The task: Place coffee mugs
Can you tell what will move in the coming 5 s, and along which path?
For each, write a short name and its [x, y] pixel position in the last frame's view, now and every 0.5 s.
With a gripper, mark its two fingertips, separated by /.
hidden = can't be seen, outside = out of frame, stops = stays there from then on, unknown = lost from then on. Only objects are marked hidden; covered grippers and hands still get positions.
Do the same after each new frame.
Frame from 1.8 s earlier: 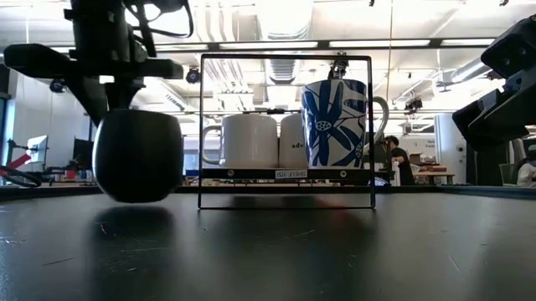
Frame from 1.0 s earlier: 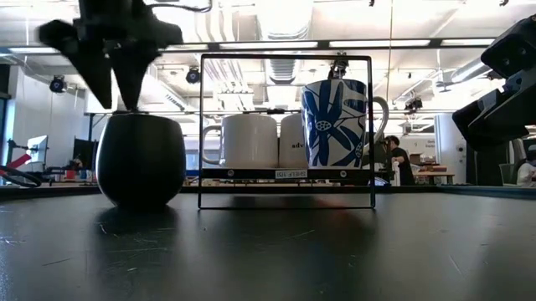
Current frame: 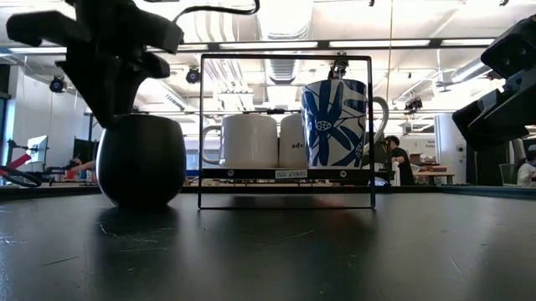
black rounded mug: [141, 161] [139, 161] [143, 149] [154, 128] [170, 117] [184, 117] [200, 118] [213, 117] [226, 115] [237, 116] [243, 119]
left gripper: [108, 129]/[122, 127] [123, 144]/[127, 139] [128, 127]/[133, 123] [153, 103]/[152, 100] [176, 91]/[170, 90] [192, 91]/[184, 89] [206, 92]/[198, 91] [222, 90]/[213, 89] [238, 86]/[229, 86] [251, 85]/[242, 85] [257, 84]/[249, 84]

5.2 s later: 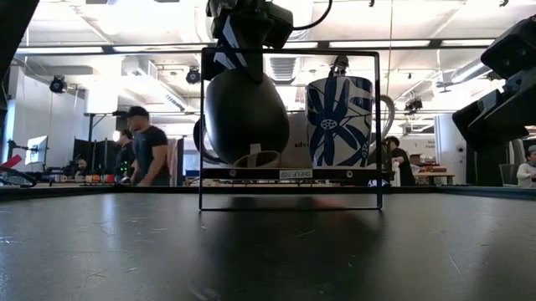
black rounded mug: [245, 120] [248, 120] [259, 118] stops
left gripper: [259, 83]/[250, 83] [262, 81]/[253, 81] [270, 64]/[255, 74] [262, 56]/[255, 69] [216, 47]/[211, 49] [196, 53]/[191, 51] [176, 59]/[171, 53] [170, 77]/[167, 68] [167, 82]/[164, 72] [157, 77]/[153, 67] [145, 80]/[143, 70]

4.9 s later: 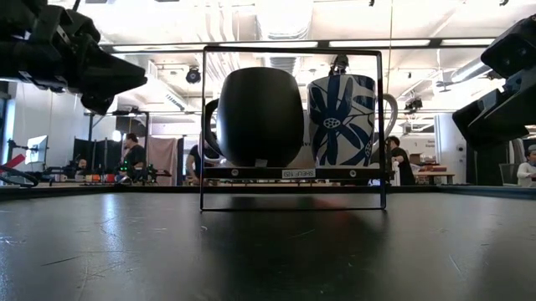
right gripper: outside outside outside outside outside outside [451, 9]/[454, 4] [428, 25]/[431, 19] [417, 44]/[419, 36] stops

